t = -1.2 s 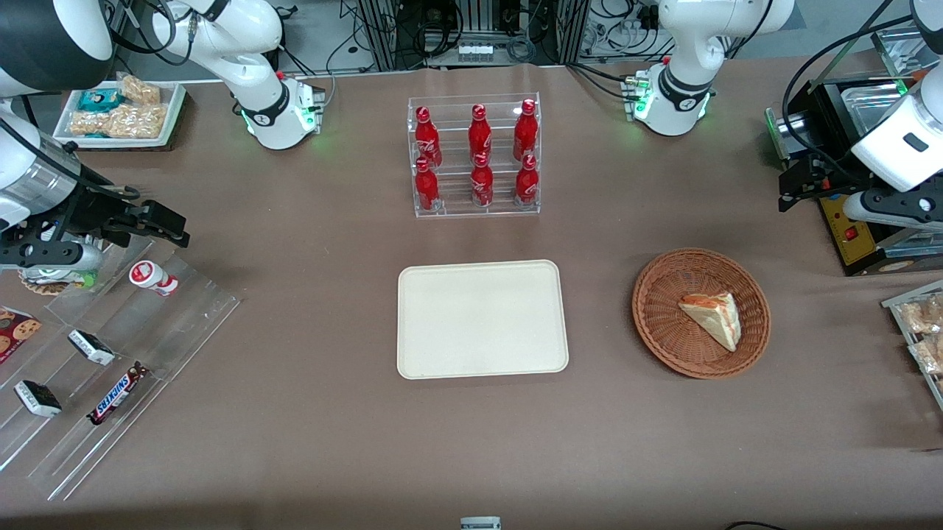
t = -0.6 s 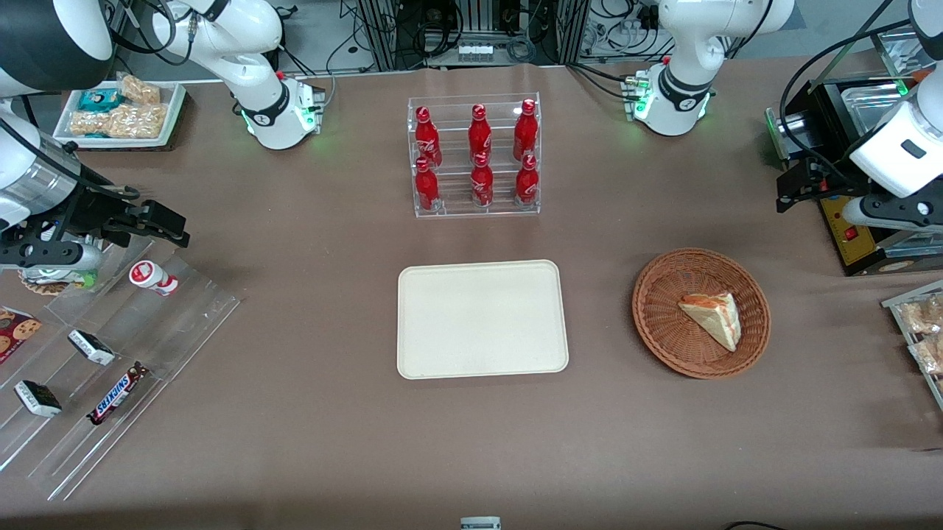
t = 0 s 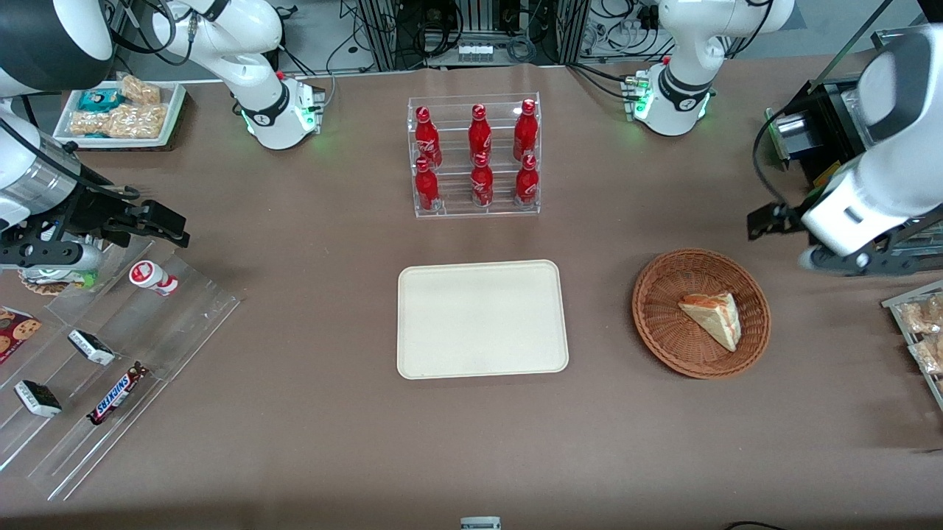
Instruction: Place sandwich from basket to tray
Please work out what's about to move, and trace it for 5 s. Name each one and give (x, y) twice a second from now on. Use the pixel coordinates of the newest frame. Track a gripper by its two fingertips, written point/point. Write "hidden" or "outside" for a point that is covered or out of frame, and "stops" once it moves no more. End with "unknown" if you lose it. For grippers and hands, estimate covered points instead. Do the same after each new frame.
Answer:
triangular sandwich: (713, 318) (713, 318) (713, 318) (713, 318) (684, 322) (637, 330) (570, 332) (495, 326) (482, 324) stops
gripper: (752, 235)/(808, 239) (719, 279)/(767, 279) (721, 306)/(755, 282) (714, 321)/(734, 289) (717, 317)/(723, 305) (696, 323)/(700, 317) (562, 321)/(568, 319) (486, 304)/(492, 302) (477, 308)/(489, 306) (480, 311)/(524, 300) (594, 309)/(645, 296)

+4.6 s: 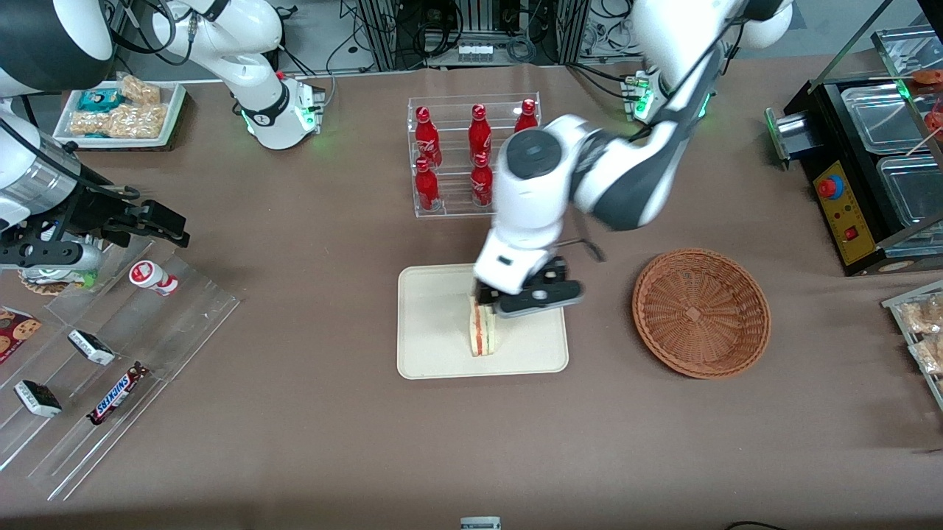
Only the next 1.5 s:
gripper: (498, 310)/(546, 299) (618, 309)/(668, 296) (724, 274)/(781, 269) (785, 225)/(848, 231)

